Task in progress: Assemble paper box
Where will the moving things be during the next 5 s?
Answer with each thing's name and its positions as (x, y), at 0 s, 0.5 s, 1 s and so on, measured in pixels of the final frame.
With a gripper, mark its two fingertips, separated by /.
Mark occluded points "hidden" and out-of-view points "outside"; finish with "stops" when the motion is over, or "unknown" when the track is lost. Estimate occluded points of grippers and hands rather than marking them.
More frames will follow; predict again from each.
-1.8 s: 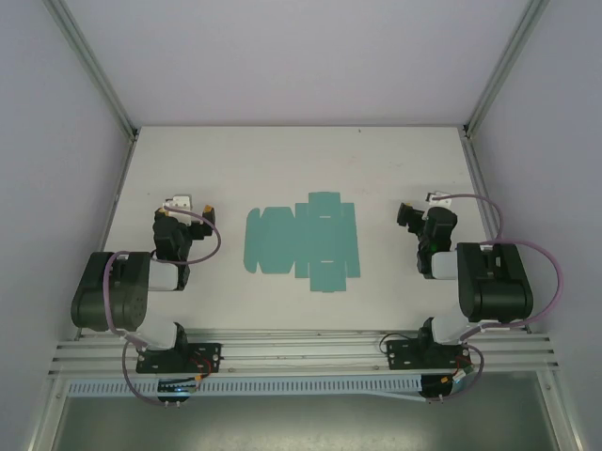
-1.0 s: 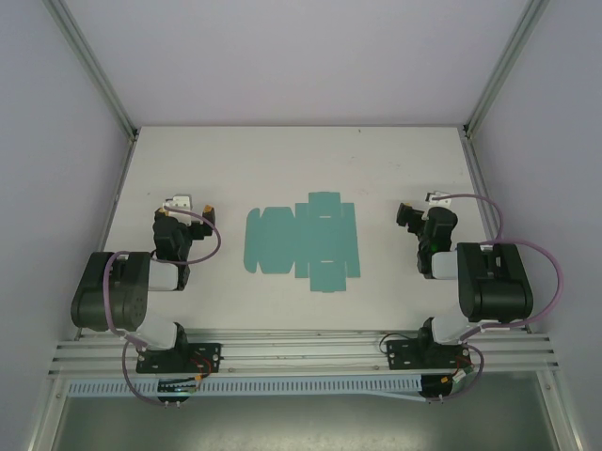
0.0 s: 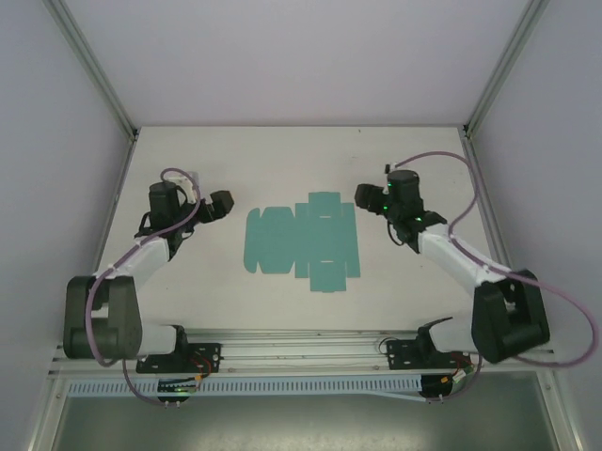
teal paper box blank: (305, 241) (305, 240) (305, 239) (308, 238) (313, 236) (319, 235) (313, 225) (309, 210) (308, 188) (306, 175) (304, 176)
robot's left gripper: (205, 201)/(230, 194) (238, 221)/(258, 212) (244, 225)/(264, 216) (246, 227)/(271, 218) (249, 230)/(274, 219) (277, 197)/(291, 189) (270, 218)/(283, 212) (274, 209)/(274, 209) (266, 168)/(267, 168) (262, 168)/(262, 168) (255, 169)/(255, 169)
robot's right gripper: (361, 187)/(384, 190) (344, 212)/(352, 214) (350, 216)/(354, 218) (349, 216)/(352, 217) (350, 216)/(353, 217) (350, 215)/(353, 216) (350, 215)/(352, 216) (348, 213)/(353, 215) (362, 185)/(385, 190) (361, 179)/(370, 178) (362, 178)/(363, 178)

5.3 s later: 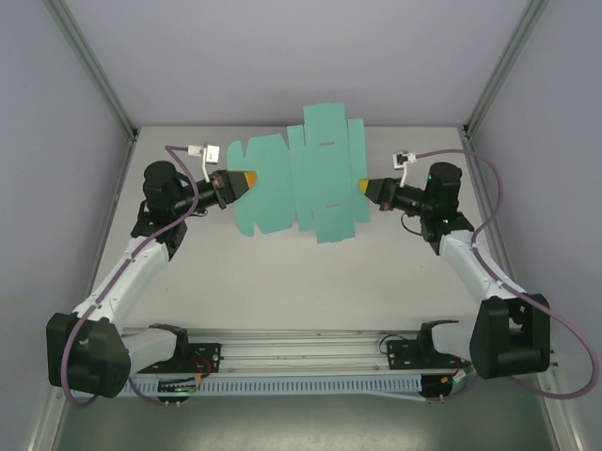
teal paper box blank: (304, 177) (299, 205) (307, 233) (300, 233) (295, 227) (295, 225) (293, 224) (288, 221) (288, 216) stops
robot's left gripper: (255, 172)/(255, 172) (242, 216)/(256, 212) (213, 226)/(239, 216) (230, 187)/(253, 177) (259, 177)/(275, 169) (265, 185)/(280, 177) (285, 183)/(295, 174) (293, 184)/(299, 174) (225, 189)/(247, 183) (211, 213)/(236, 204) (226, 212)/(248, 206)
robot's right gripper: (360, 181)/(360, 181) (343, 189)/(343, 189) (333, 197)/(333, 197) (309, 189)/(309, 189) (304, 186)/(304, 186) (306, 184)/(306, 184) (303, 184)/(303, 183) (301, 185)/(301, 185) (315, 181)/(315, 180) stops

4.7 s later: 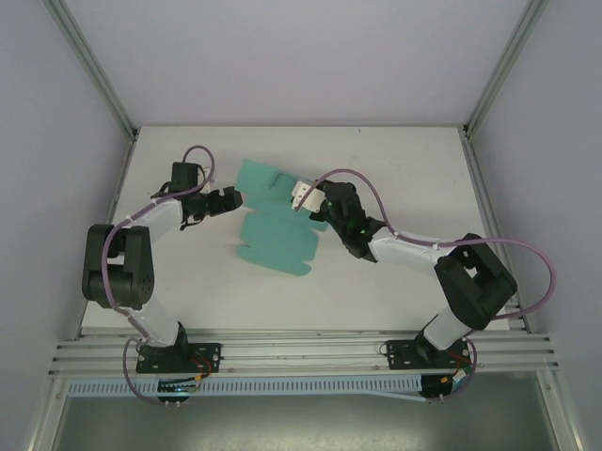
teal paper box blank: (287, 217) (287, 215) (286, 213) (288, 212) (292, 214) (296, 215) (300, 221) (296, 225) stops
robot's left gripper: (214, 205)/(238, 198) (232, 211)/(251, 206) (242, 207)/(256, 204) (243, 193)/(251, 192) (251, 191)/(254, 191) (273, 200)/(276, 202) (288, 205)/(297, 210) (294, 206)/(304, 212) (262, 199)/(281, 205) (263, 207)/(278, 210) (268, 208)/(279, 210)
robot's right gripper: (313, 182)/(313, 181) (317, 178)/(317, 178) (320, 177)/(320, 177) (320, 181)/(320, 181) (320, 181)/(320, 181) (325, 180)/(325, 180) (321, 186)/(321, 185) (316, 189)/(316, 189) (317, 187)/(317, 187) (312, 182)/(312, 182) (308, 187)/(308, 187)

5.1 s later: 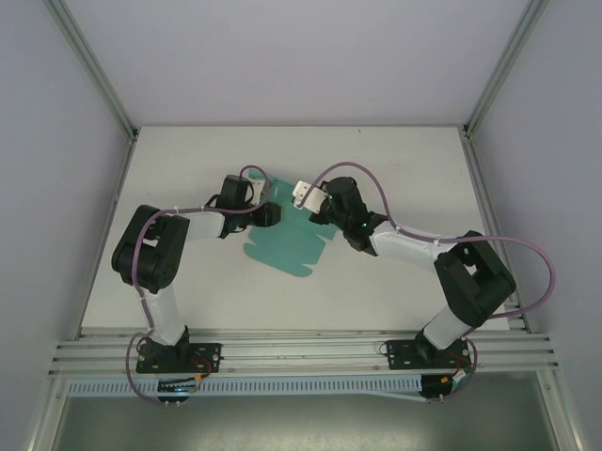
teal paper box blank: (295, 222) (290, 223) (288, 226) (292, 229) (300, 227) (301, 224) (299, 225) (291, 235) stops
robot's left gripper: (269, 209)/(280, 210) (270, 211)/(280, 211) (268, 211)/(280, 211) (256, 197)/(273, 202) (265, 207)/(278, 213) (272, 209)/(278, 212) (281, 206)/(282, 207) (275, 218)/(277, 218) (269, 215)/(282, 215) (277, 220)/(288, 219) (280, 225)/(289, 224)
robot's right gripper: (306, 189)/(306, 189) (297, 199)/(297, 199) (300, 196)/(300, 196) (313, 186)/(313, 186) (315, 186)/(315, 186) (314, 182)/(314, 182) (315, 181)/(315, 181) (300, 207)/(300, 207) (309, 203)/(309, 203) stops

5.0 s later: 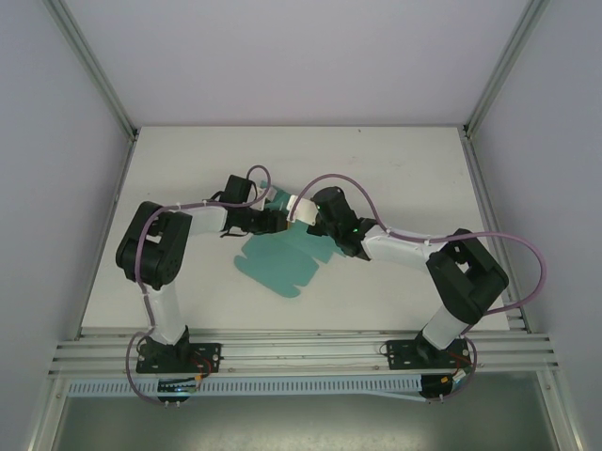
teal paper box blank: (291, 241) (296, 230) (295, 222) (294, 224) (293, 225) (293, 223) (293, 223) (293, 222) (293, 222) (295, 226) (298, 226)
robot's left gripper: (280, 225)/(289, 224) (274, 217)/(285, 217) (273, 247)/(277, 246) (274, 247)/(278, 246) (269, 245)/(276, 244) (219, 140)/(247, 152) (246, 165)/(259, 185) (253, 171)/(259, 186) (257, 182)/(257, 183) (265, 201)/(265, 201) (270, 202)/(276, 206)
robot's right gripper: (308, 202)/(308, 202) (314, 192)/(314, 192) (303, 186)/(303, 186) (295, 206)/(295, 206) (297, 208)/(297, 208) (299, 204)/(299, 204) (300, 199)/(300, 199) (297, 199)/(297, 199) (299, 199)/(299, 199) stops

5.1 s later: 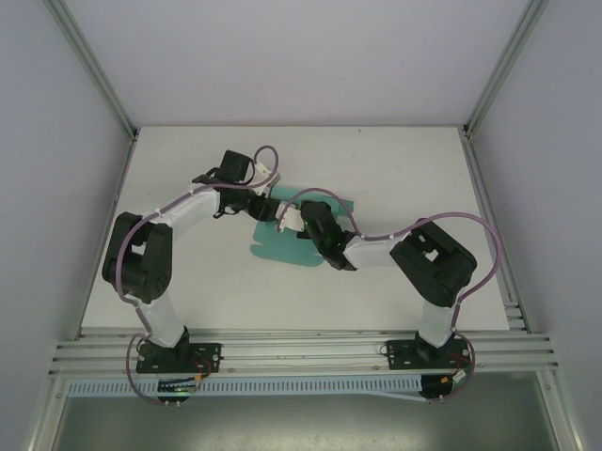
teal paper box blank: (298, 226) (298, 227) (299, 226) (299, 223) (298, 220) (296, 217) (296, 215) (297, 213) stops
robot's left gripper: (267, 201)/(280, 209) (220, 180)/(249, 185) (240, 211)/(259, 214) (261, 206)/(278, 210) (275, 197)/(289, 203) (274, 195)/(288, 203) (238, 189)/(264, 195) (259, 192)/(275, 196) (268, 186)/(281, 191) (266, 181)/(284, 185) (274, 178)/(285, 179)
robot's right gripper: (300, 203)/(300, 203) (299, 205)/(299, 205) (300, 204)/(300, 204) (302, 201)/(302, 201) (300, 196)/(300, 196) (301, 193)/(301, 193) (301, 191)/(301, 191) (301, 189)/(301, 189) (303, 189)/(303, 189) stops

